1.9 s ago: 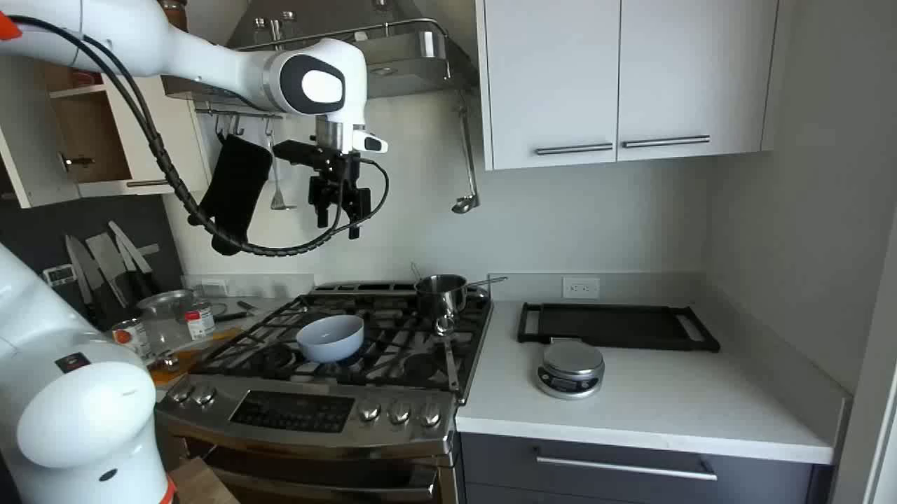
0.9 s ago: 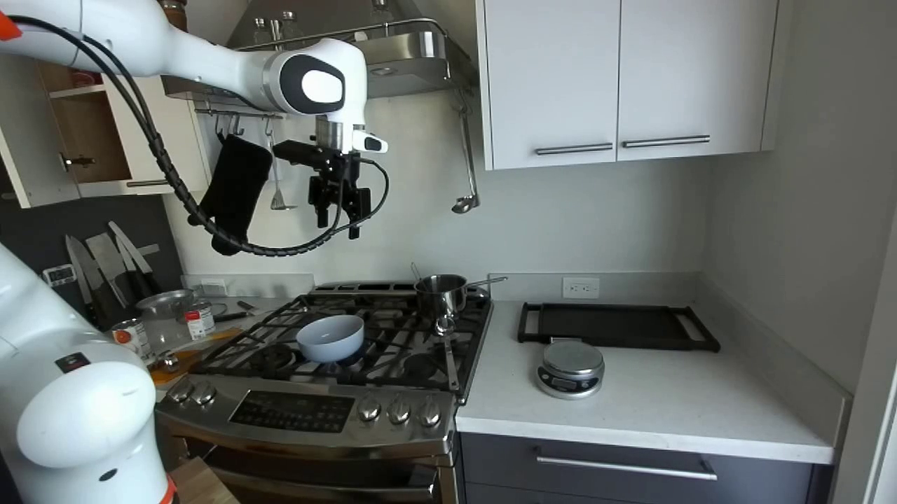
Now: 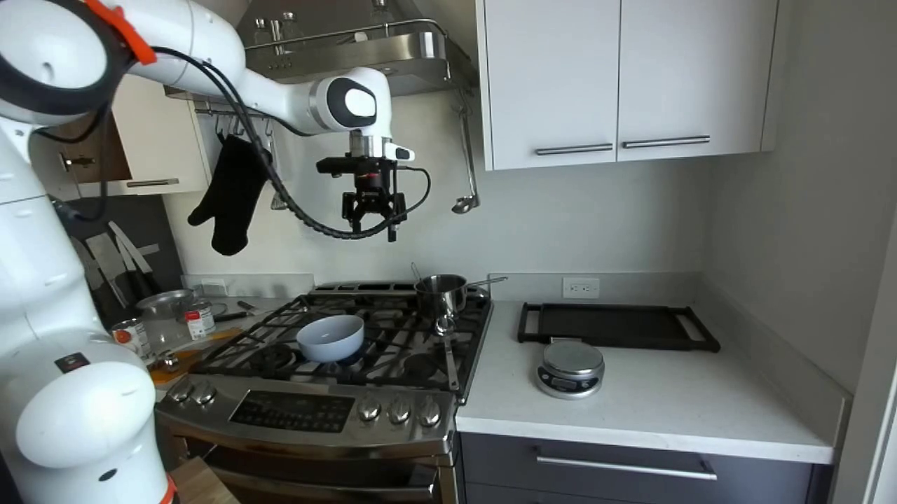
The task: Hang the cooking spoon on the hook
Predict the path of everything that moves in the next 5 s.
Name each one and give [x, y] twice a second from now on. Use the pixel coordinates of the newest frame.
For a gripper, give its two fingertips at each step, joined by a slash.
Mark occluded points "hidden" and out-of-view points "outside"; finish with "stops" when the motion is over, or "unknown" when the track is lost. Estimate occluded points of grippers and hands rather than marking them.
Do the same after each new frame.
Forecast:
steel ladle: [448, 349] [448, 349] [448, 349] [448, 349] [448, 349] [448, 349] [448, 349] [448, 349] [448, 349] [447, 350] [442, 325]
gripper: [392, 242]/[360, 240] [429, 261]/[397, 266] [450, 280]/[419, 287] [451, 281]/[420, 289] [454, 308]/[424, 315] [460, 327]/[431, 335] [462, 329]/[433, 337] [460, 333]/[437, 339] [450, 341]/[443, 343] [448, 343]/[442, 344] [448, 335]/[442, 336]

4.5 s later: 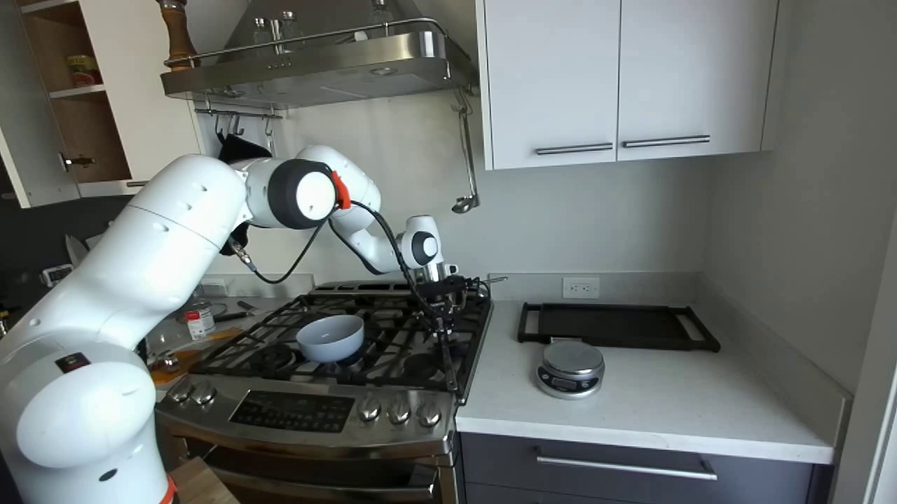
steel ladle: [447, 350] [442, 323] [436, 296] [430, 268] [420, 238] [413, 218] [413, 218] [413, 218] [416, 202] [421, 178] [425, 158]
gripper: [447, 343]/[442, 344] [448, 333]/[442, 335] [434, 308]/[429, 311] [427, 278]/[422, 281] [421, 246]/[419, 249] [415, 236]/[413, 239] [416, 236]/[414, 239] [415, 236]/[413, 239] [416, 222]/[414, 224] [420, 198]/[420, 199] [424, 181]/[423, 182]

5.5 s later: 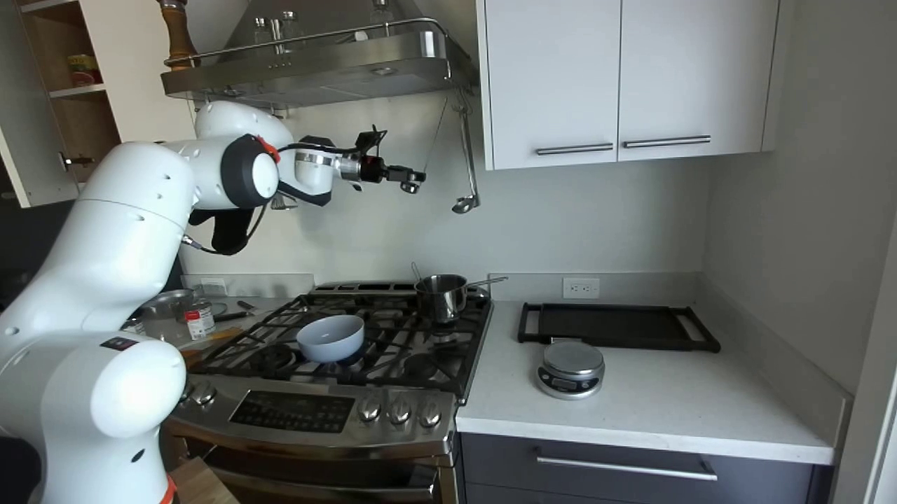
steel ladle: [426, 151] [429, 147] [432, 147] [435, 150] [435, 151] [436, 154] [436, 157] [437, 159] [445, 161] [472, 163] [455, 166]
gripper: [425, 176]/[424, 176] [428, 170]/[427, 171] [431, 170]/[430, 170] [434, 174]/[433, 174] [434, 175]/[434, 175] [435, 178]/[435, 178] [435, 179]/[435, 179] [436, 184]/[435, 184] [437, 185]/[436, 185] [436, 184]/[432, 185] [421, 198]/[415, 200]

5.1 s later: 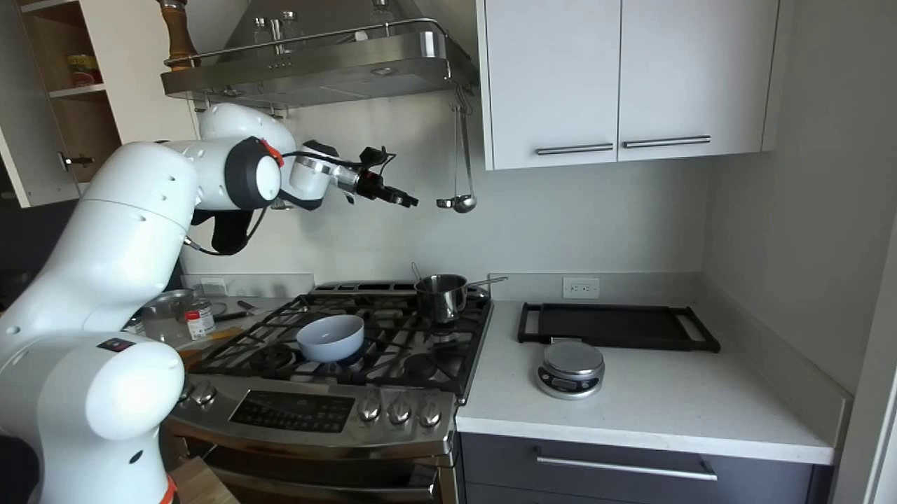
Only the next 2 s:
gripper: [418, 202]/[411, 203] [382, 228]/[377, 229] [364, 245]/[364, 246] [353, 241]/[352, 243] [355, 245]/[347, 255]

